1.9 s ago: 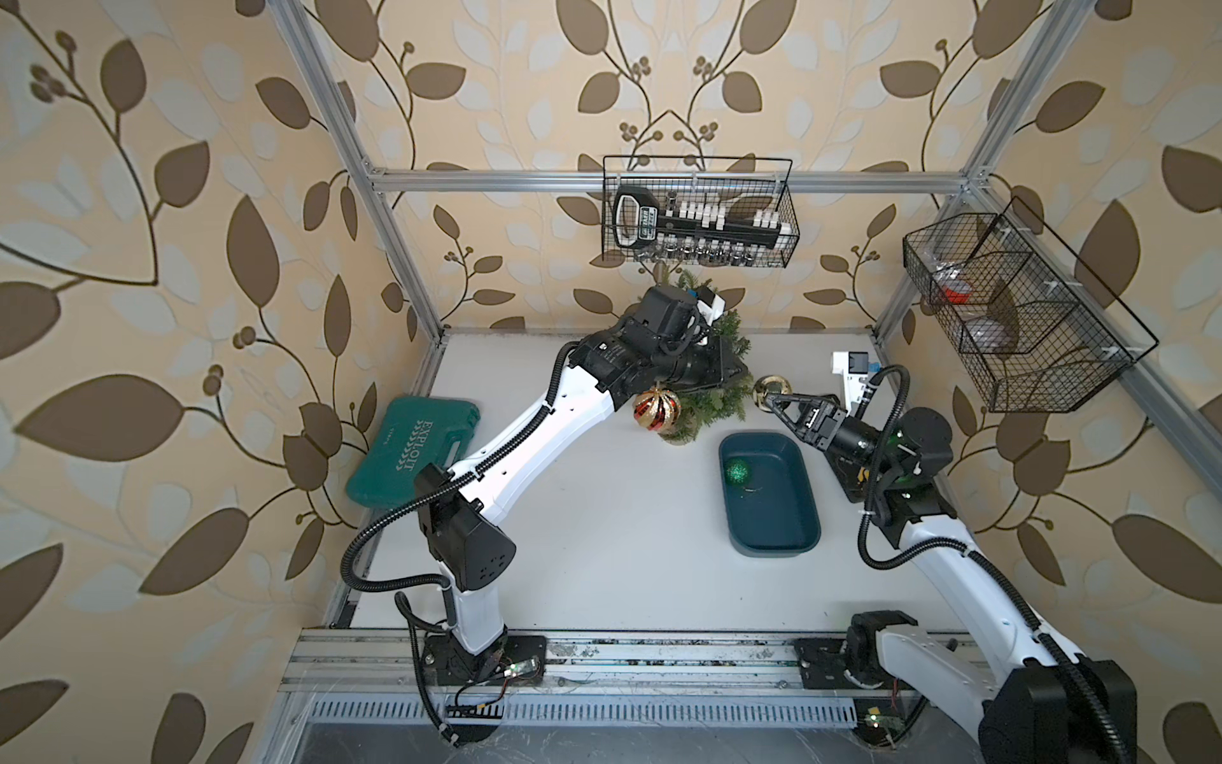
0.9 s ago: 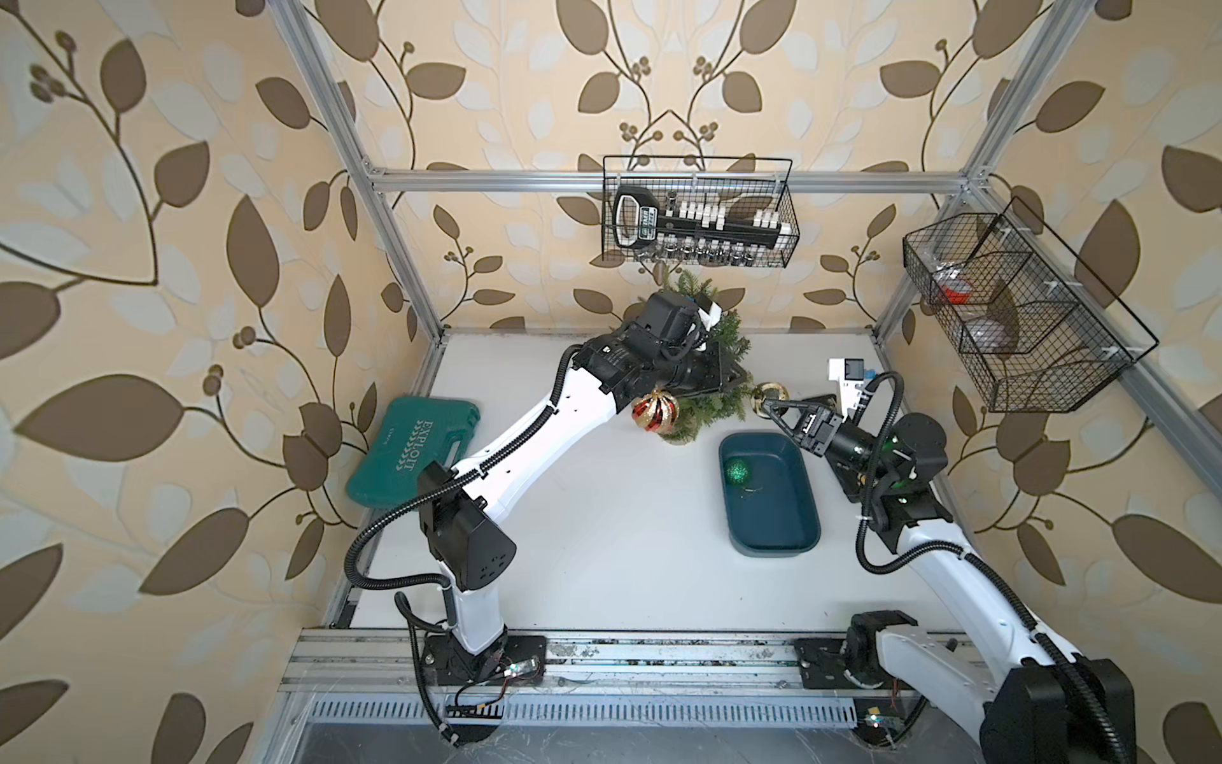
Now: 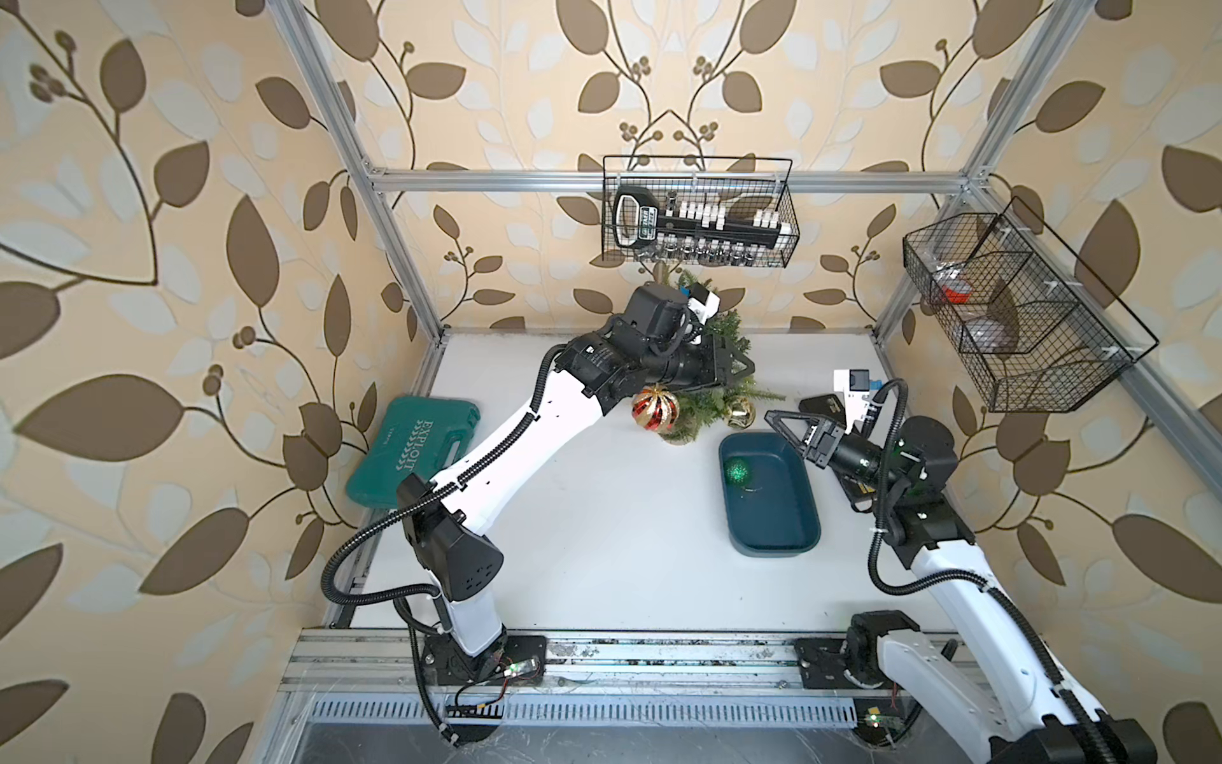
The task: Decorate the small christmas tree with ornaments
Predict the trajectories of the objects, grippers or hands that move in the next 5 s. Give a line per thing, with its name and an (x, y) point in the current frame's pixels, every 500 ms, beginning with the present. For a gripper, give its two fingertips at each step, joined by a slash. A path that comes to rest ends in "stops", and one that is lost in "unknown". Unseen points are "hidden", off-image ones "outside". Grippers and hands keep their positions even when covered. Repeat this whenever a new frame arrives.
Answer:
green glitter ball ornament: (737, 472) (737, 472) (737, 472) (737, 472) (743, 469) (752, 462) (754, 457) (759, 453) (783, 426) (794, 390) (766, 340)
robot's left gripper: (735, 373)/(754, 368) (725, 376)/(751, 373) (645, 433)/(675, 438) (585, 487)/(620, 487) (584, 492)/(619, 490) (585, 494)/(620, 491) (585, 494)/(620, 491) (585, 493)/(620, 491) (597, 468)/(630, 467) (622, 427)/(655, 428) (630, 396)/(663, 395)
robot's right gripper: (767, 414)/(773, 415) (770, 440)/(786, 445) (753, 467)/(775, 476) (742, 469)/(766, 480) (735, 467)/(759, 478) (740, 464)/(765, 476) (741, 459)/(766, 471) (745, 453)/(765, 463) (772, 435)/(793, 444) (780, 380)/(800, 387) (746, 335)/(764, 341)

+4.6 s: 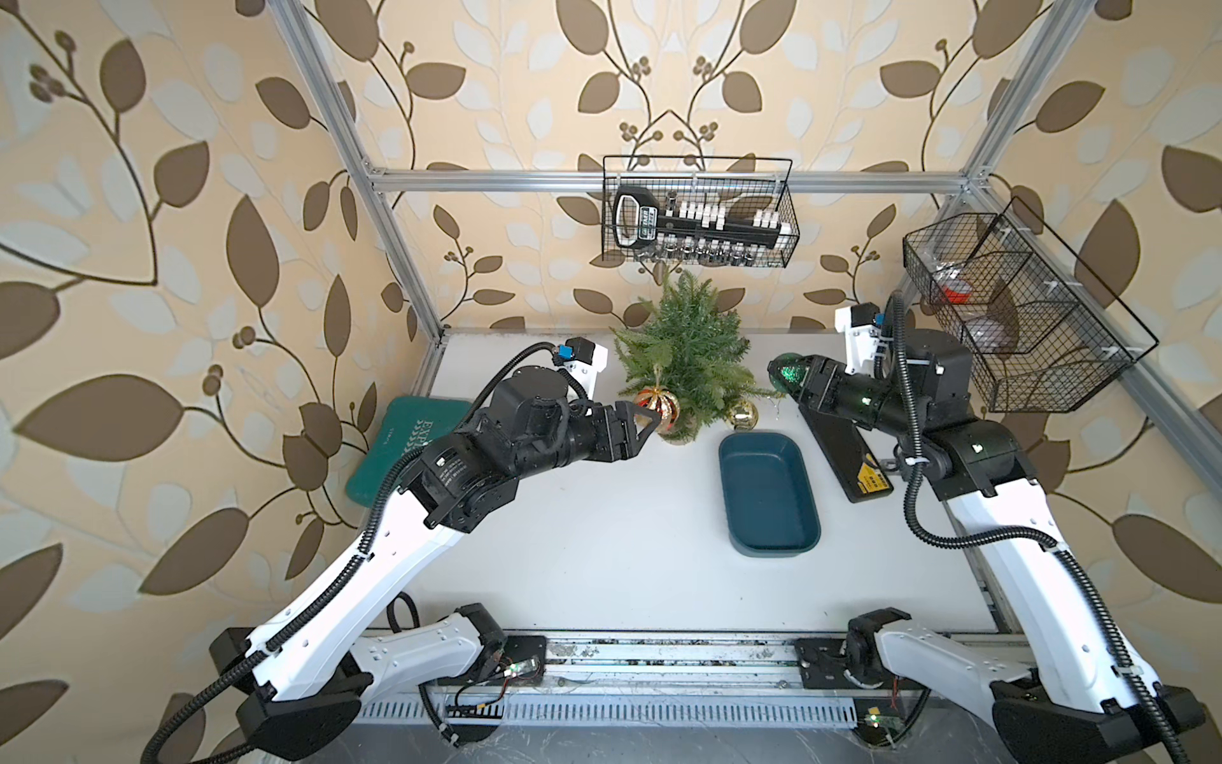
green glitter ball ornament: (789, 372) (757, 329) (728, 292) (714, 277) (719, 273) (729, 282) (743, 294) (729, 317) (706, 361) (717, 354) (718, 353)
robot's left gripper: (626, 418)/(659, 418) (628, 394)/(661, 393) (619, 393)/(653, 390) (619, 399)/(652, 396) (615, 404)/(648, 400) (614, 406)/(647, 402) (615, 406)/(648, 402) (616, 406)/(648, 402) (616, 406)/(648, 402) (614, 413)/(647, 408) (609, 435)/(651, 432)
robot's right gripper: (771, 367)/(790, 373) (740, 320)/(757, 327) (710, 283)/(726, 292) (698, 267)/(714, 278) (702, 256)/(719, 269) (710, 265)/(728, 278) (728, 283)/(744, 296) (719, 301)/(733, 315) (718, 303)/(733, 318) (724, 318)/(738, 332) (737, 378)/(762, 388)

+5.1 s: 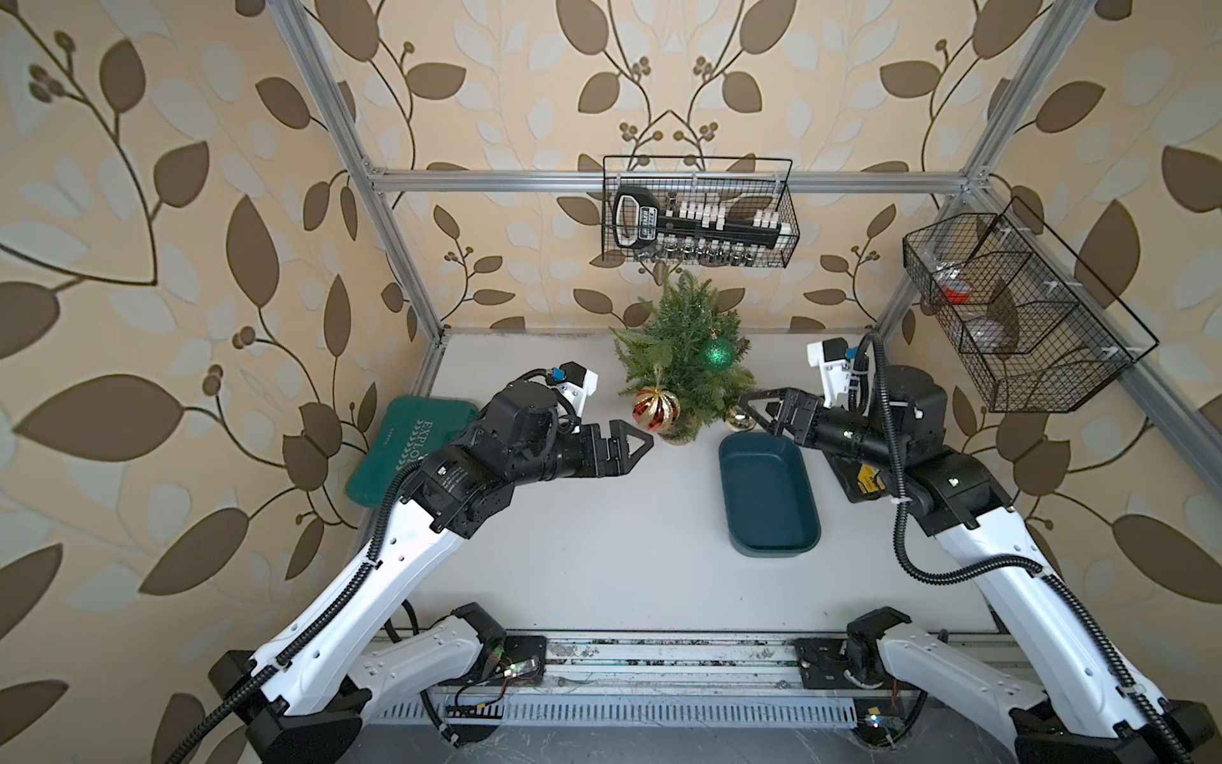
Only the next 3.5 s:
robot's left gripper: (608, 444)/(651, 441) (582, 476)/(627, 472) (550, 486)/(600, 482) (522, 453)/(577, 455) (488, 426)/(541, 418) (461, 451)/(507, 438) (481, 454)/(526, 445) (493, 448)/(538, 444)
robot's right gripper: (740, 399)/(766, 408) (752, 452)/(783, 455) (768, 456)/(806, 461) (792, 439)/(839, 451) (827, 416)/(877, 437) (860, 415)/(909, 443) (837, 438)/(884, 460) (804, 437)/(852, 446)

